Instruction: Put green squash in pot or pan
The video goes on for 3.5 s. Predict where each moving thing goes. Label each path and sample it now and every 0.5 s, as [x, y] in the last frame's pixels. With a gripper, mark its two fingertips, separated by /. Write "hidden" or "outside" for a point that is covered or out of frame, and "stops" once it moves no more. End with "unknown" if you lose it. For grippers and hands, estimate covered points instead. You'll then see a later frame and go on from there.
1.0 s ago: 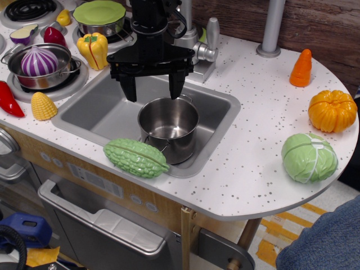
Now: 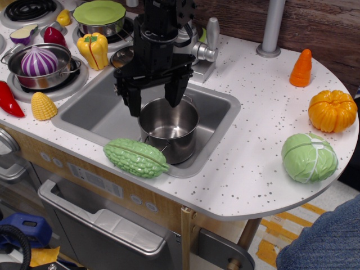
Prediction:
bumpy green squash: [136, 158] [136, 158] [136, 158] [132, 160] [128, 162] [129, 144] [135, 114] [139, 89]
black robot gripper: [136, 116]/[173, 107] [142, 136]/[172, 117] [147, 151]/[172, 127] [138, 165]/[162, 139] [128, 179]/[152, 151] [126, 166]/[151, 139] [128, 136]/[155, 112] [129, 111]/[159, 90]

